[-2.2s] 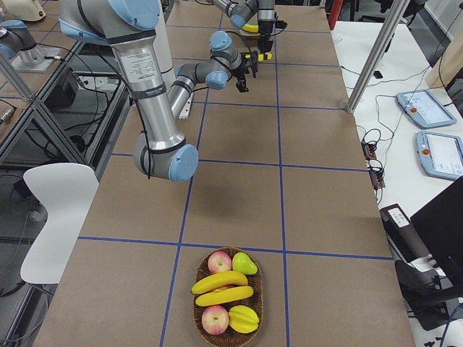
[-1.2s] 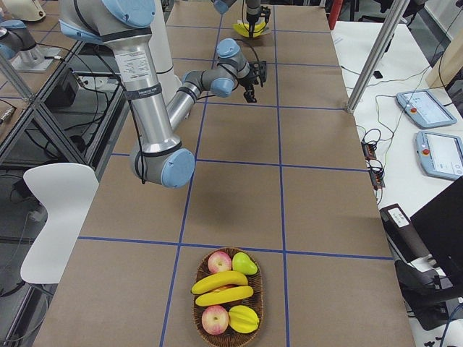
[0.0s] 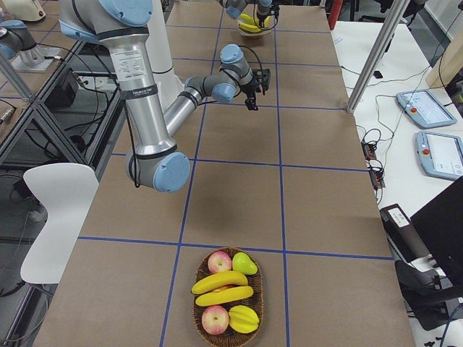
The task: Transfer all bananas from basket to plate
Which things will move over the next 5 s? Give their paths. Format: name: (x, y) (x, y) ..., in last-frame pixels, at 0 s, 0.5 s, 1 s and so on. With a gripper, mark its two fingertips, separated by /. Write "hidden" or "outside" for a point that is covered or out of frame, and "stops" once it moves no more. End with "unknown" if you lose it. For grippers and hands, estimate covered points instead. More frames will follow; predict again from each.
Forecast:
robot's left gripper: (259, 18)/(260, 23) (260, 18)/(261, 23) (260, 18)/(262, 23) (261, 15)/(264, 28) (263, 19)/(265, 31) (262, 30)/(263, 39) (260, 35)/(261, 44) (259, 37)/(259, 46) (258, 39)/(258, 48) stops
robot's right gripper: (259, 93)/(256, 110) (259, 95)/(256, 111) (259, 96)/(256, 113) (258, 97)/(256, 114) (258, 108)/(255, 125) (260, 145)/(258, 164) (256, 195)/(255, 218) (241, 252)/(242, 280) (236, 278)/(239, 308) (234, 283)/(236, 311) (232, 285)/(233, 310)

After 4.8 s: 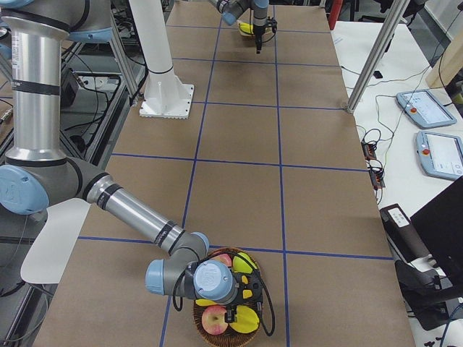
straight yellow banana: (224, 296) (224, 297) (224, 296) (225, 294) (230, 284) (235, 273) (249, 240) (271, 187) (276, 153) (272, 131) (267, 109)
robot's left gripper: (256, 42)/(257, 51) (256, 42)/(257, 51) (256, 42)/(257, 51) (257, 41)/(258, 51) (257, 41)/(258, 51) (258, 42)/(259, 51) (260, 48)/(261, 56) (260, 61)/(260, 67) (254, 72)/(254, 74) (253, 74)/(253, 74) (250, 76)/(248, 74)
robot's right gripper: (233, 284)/(234, 311) (231, 286)/(233, 309) (232, 287)/(233, 304) (234, 286)/(235, 298) (237, 281)/(238, 294) (245, 270)/(246, 283) (260, 236)/(261, 249) (277, 178)/(277, 189) (287, 134)/(288, 143) (281, 110)/(281, 118) (271, 100)/(271, 107)

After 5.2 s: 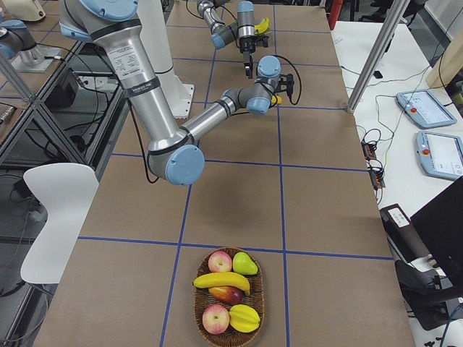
straight yellow banana: (265, 100) (263, 96) (261, 91) (259, 87) (258, 84) (257, 82) (256, 71) (256, 53) (256, 34) (256, 29) (256, 29)
robot's left gripper: (250, 78)/(248, 75) (249, 82)/(246, 79) (249, 87)/(246, 85) (248, 89)/(247, 87) (248, 89)/(247, 88) (250, 85)/(250, 85) (259, 67)/(259, 68) (258, 47)/(257, 51) (253, 28)/(252, 33) (252, 20)/(250, 26) (251, 21)/(249, 26)
robot's right gripper: (268, 96)/(268, 103) (264, 89)/(263, 97) (262, 84)/(262, 92) (262, 84)/(261, 92) (262, 79)/(261, 91) (272, 83)/(269, 101) (278, 101)/(275, 120) (277, 113)/(274, 132) (276, 118)/(273, 136) stops

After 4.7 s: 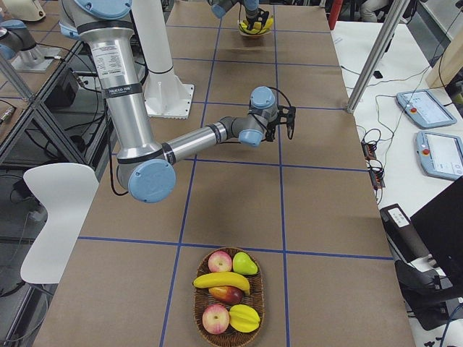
robot's left gripper: (252, 20)/(250, 25) (251, 21)/(249, 26) (250, 22)/(248, 27) (250, 22)/(247, 29) (254, 23)/(249, 33) (257, 33)/(253, 43) (258, 36)/(254, 47) (258, 37)/(254, 47) (258, 38)/(254, 48) stops
robot's right gripper: (277, 120)/(273, 138) (277, 120)/(273, 138) (277, 120)/(273, 138) (277, 120)/(274, 138) (279, 118)/(275, 136) (286, 132)/(282, 151) (282, 175)/(280, 197) (251, 235)/(251, 260) (233, 257)/(234, 283) (228, 263)/(228, 290) (227, 266)/(226, 293)

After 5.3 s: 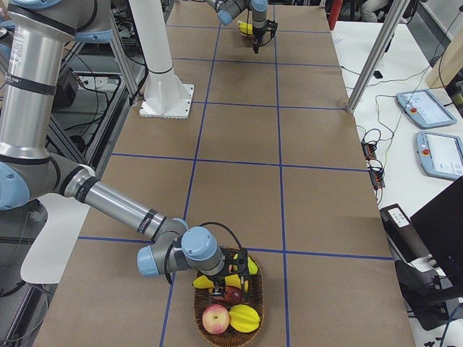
curved yellow banana: (222, 281) (221, 279) (224, 280) (242, 253) (263, 220) (284, 187) (284, 159) (279, 133) (273, 111) (265, 97) (258, 84)
robot's left gripper: (259, 41)/(256, 51) (259, 41)/(256, 51) (259, 41)/(255, 51) (259, 41)/(256, 51) (260, 48)/(258, 57) (263, 52)/(261, 60) (262, 56)/(259, 63) (260, 63)/(256, 68) (257, 66)/(253, 68) (247, 68)/(241, 68) (244, 70)/(238, 68)
robot's right gripper: (226, 269)/(225, 292) (225, 271)/(224, 283) (226, 270)/(226, 283) (236, 262)/(236, 276) (265, 226)/(264, 239) (288, 180)/(286, 191) (289, 145)/(287, 155) (285, 120)/(284, 129) (276, 105)/(274, 114) (269, 91)/(268, 99) (261, 79)/(260, 88)

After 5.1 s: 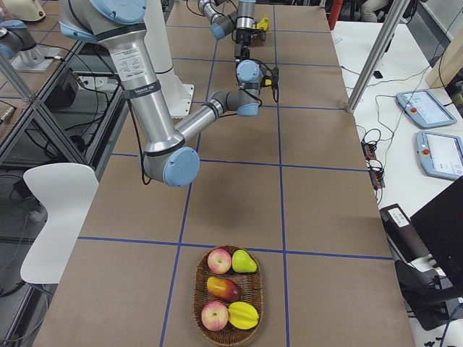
curved yellow banana: (257, 82) (255, 79) (252, 74) (250, 70) (250, 70) (250, 69) (251, 67) (256, 62) (261, 54) (269, 41) (276, 28)
robot's left gripper: (243, 70)/(238, 68) (243, 70)/(237, 67) (242, 69)/(236, 67) (240, 70)/(234, 67) (239, 71)/(233, 68) (238, 72)/(234, 70) (235, 72)/(232, 70) (238, 71)/(236, 69) (254, 53)/(253, 52) (260, 42)/(259, 42) (267, 29)/(265, 32)
robot's right gripper: (260, 78)/(260, 87) (259, 74)/(258, 83) (255, 69)/(254, 78) (253, 66)/(252, 75) (253, 66)/(252, 74) (252, 65)/(251, 74) (253, 64)/(251, 74) (254, 65)/(251, 85) (265, 86)/(261, 106) (268, 106)/(264, 127) (268, 113)/(265, 133)

